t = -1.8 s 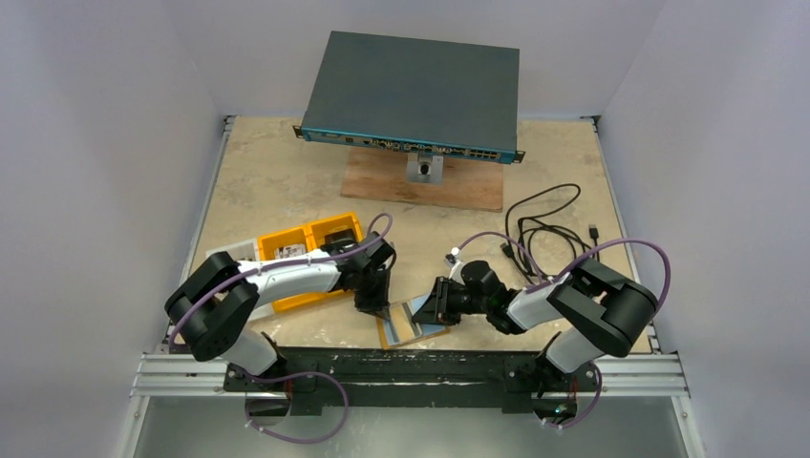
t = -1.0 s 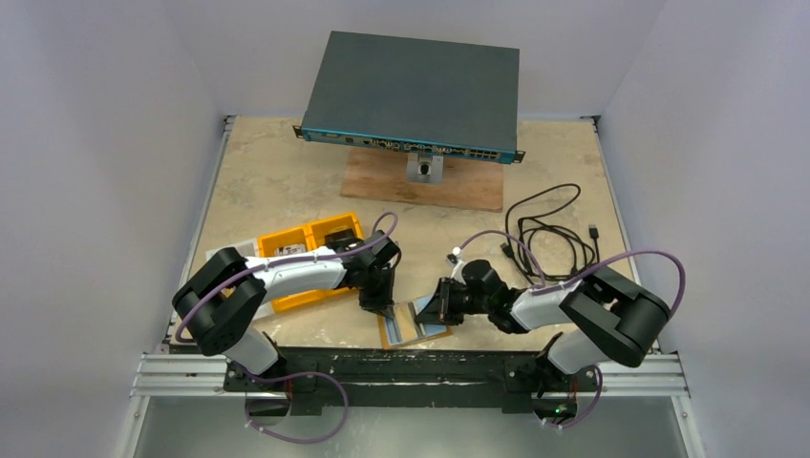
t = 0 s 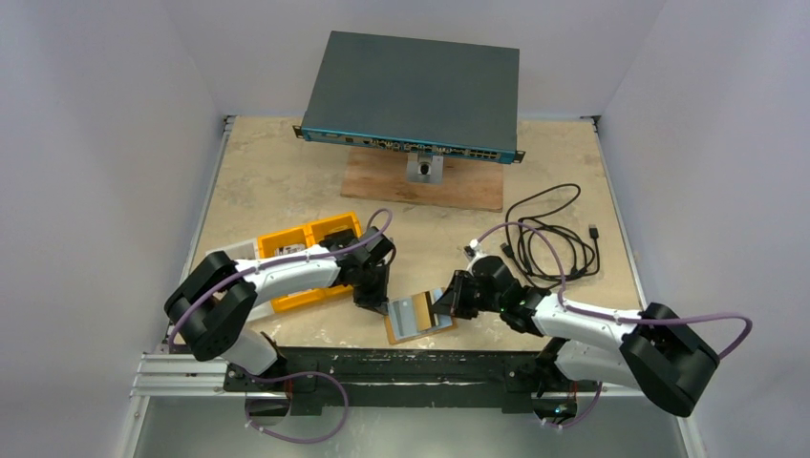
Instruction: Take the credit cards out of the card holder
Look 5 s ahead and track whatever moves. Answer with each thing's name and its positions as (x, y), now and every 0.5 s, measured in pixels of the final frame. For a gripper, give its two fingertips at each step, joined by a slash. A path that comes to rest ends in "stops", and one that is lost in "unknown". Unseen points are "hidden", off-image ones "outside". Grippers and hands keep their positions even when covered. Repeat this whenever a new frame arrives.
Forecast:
gold card with black stripe: (424, 310) (430, 306) (417, 289) (403, 272) (395, 265) (378, 267) hidden (242, 288) (242, 286) (239, 285) hidden
robot's left gripper: (386, 311)/(387, 311) (388, 306)/(388, 306) (382, 299)/(398, 299) (380, 279)/(398, 274) (393, 275)/(398, 272) (383, 276)/(384, 275) (290, 280)/(291, 280) (238, 283)/(238, 282) (232, 282)/(235, 282) (225, 276)/(249, 262) (323, 280)/(351, 272)
robot's right gripper: (432, 309)/(433, 309) (437, 304)/(439, 305) (438, 295)/(440, 295) (412, 271)/(413, 272) (402, 263)/(402, 263) (401, 265)/(417, 272) (408, 268)/(434, 271) (410, 269)/(438, 270) (411, 274)/(439, 273) (414, 278)/(442, 276) (409, 301)/(438, 299)

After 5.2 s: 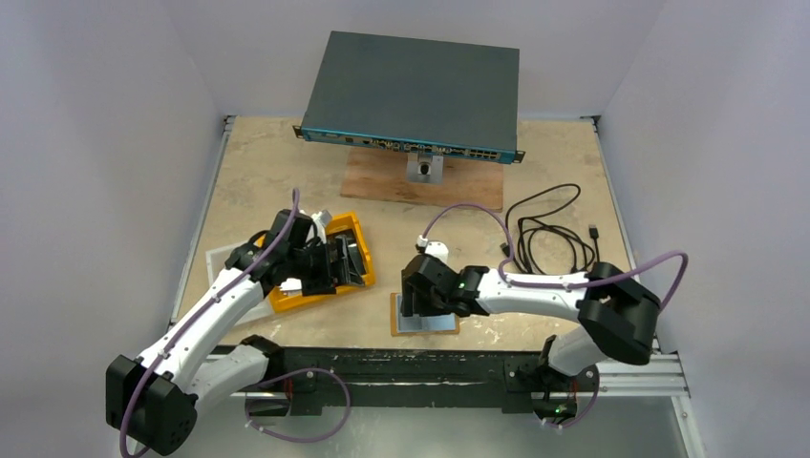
robot's left gripper: (337, 290)/(363, 282) (347, 290)/(372, 284) (358, 296)/(384, 291) (379, 302)/(393, 299) (393, 311)/(404, 309) (396, 311)/(403, 310) (399, 312)/(403, 312) (399, 312)/(400, 312) (401, 312)/(402, 312) (400, 313)/(401, 313) (419, 307)/(421, 307)
robot's right gripper: (404, 308)/(425, 307) (408, 306)/(426, 305) (405, 308)/(420, 307) (412, 307)/(415, 308) (412, 308)/(414, 308) (414, 309)/(420, 310) (421, 311)/(426, 311) (425, 311)/(430, 312) (426, 309)/(431, 310) (430, 312)/(435, 312) (440, 295)/(447, 296)

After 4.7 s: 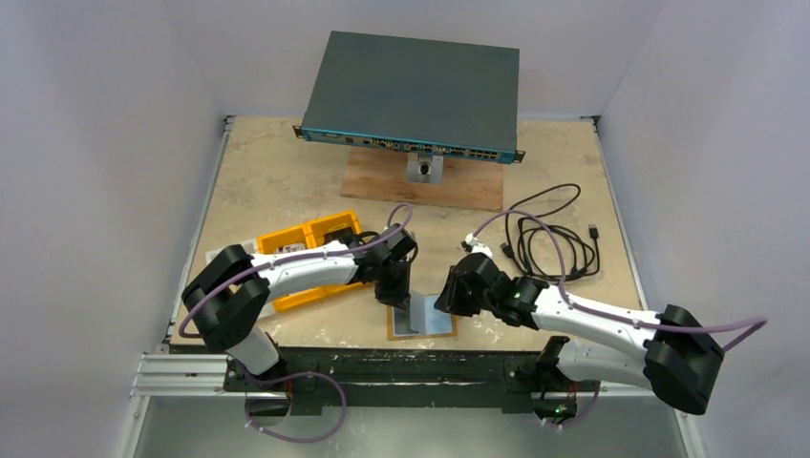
robot's left gripper: (409, 308)/(410, 308) (437, 311)/(439, 311) (432, 304)/(436, 303) (388, 305)/(393, 305) (393, 308)/(396, 308) (395, 310)/(396, 310) (398, 310)/(399, 310) stops
robot's right gripper: (436, 304)/(442, 305) (450, 296)/(457, 297) (443, 302)/(450, 303) (415, 304)/(423, 304) (411, 309)/(419, 310) (412, 313)/(419, 314) (413, 313)/(420, 314) (419, 312)/(424, 315) (421, 313)/(424, 314) (426, 311)/(427, 311) (429, 311)/(433, 312)

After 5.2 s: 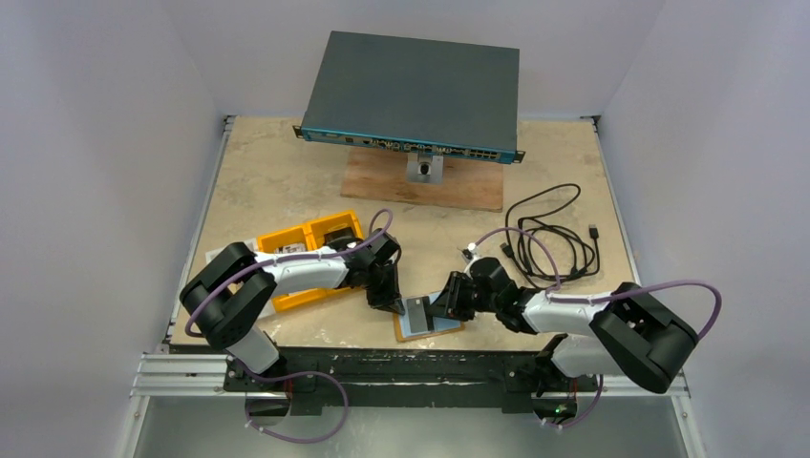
black card: (419, 314) (422, 313) (431, 310) (436, 302) (424, 285) (409, 272) (397, 271) (373, 268) (348, 260) stops
robot's left gripper: (402, 311)/(403, 311) (402, 311)/(402, 311) (401, 311)/(402, 311) (396, 307)/(403, 306) (387, 279)/(406, 274) (392, 278)/(405, 271) (406, 270)/(407, 270) (354, 257)/(354, 257) (339, 255)/(339, 255) (341, 252)/(347, 249) (330, 249)/(348, 242)
robot's right gripper: (427, 311)/(431, 312) (429, 309)/(431, 310) (442, 307)/(443, 308) (446, 300)/(447, 300) (431, 278)/(432, 278) (415, 266)/(416, 267) (416, 267)/(417, 269) (423, 264)/(438, 271) (430, 267)/(446, 272) (431, 266)/(448, 271) (434, 272)/(454, 277)

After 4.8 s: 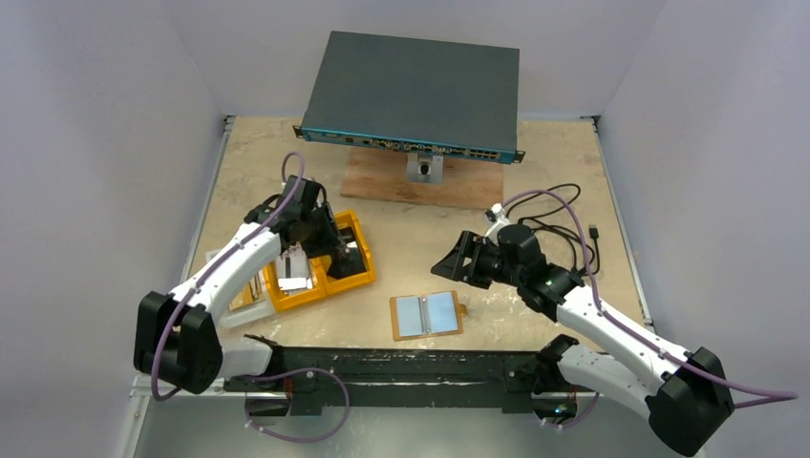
robot's left gripper: (333, 251)/(345, 245) (347, 268)/(368, 264) (348, 294)/(369, 290) (353, 299)/(371, 295) (379, 311)/(393, 309) (388, 314)/(399, 312) (396, 315)/(405, 314) (402, 316)/(402, 316) (401, 315)/(404, 314) (415, 310)/(427, 309) (424, 310)/(445, 307)
robot's right gripper: (433, 269)/(452, 274) (424, 297)/(443, 298) (408, 311)/(427, 309) (411, 314)/(422, 313) (410, 318)/(413, 318) (411, 318)/(413, 318) (411, 318)/(412, 318) (413, 316)/(417, 317) (417, 302)/(426, 303) (432, 298)/(442, 299) (441, 298)/(451, 299)

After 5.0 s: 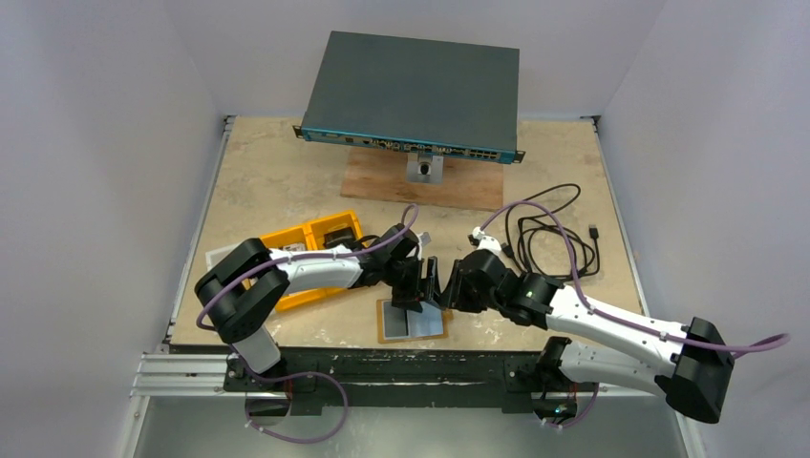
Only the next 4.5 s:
robot's left gripper: (423, 310)/(445, 307) (422, 306)/(444, 303) (405, 285)/(430, 283) (384, 303)/(393, 302) (384, 307)/(385, 307) (387, 311)/(387, 311) stops
robot's right gripper: (440, 298)/(450, 299) (445, 296)/(455, 297) (443, 296)/(454, 298) (429, 300)/(440, 301) (405, 310)/(413, 310) (402, 311)/(408, 312) stops

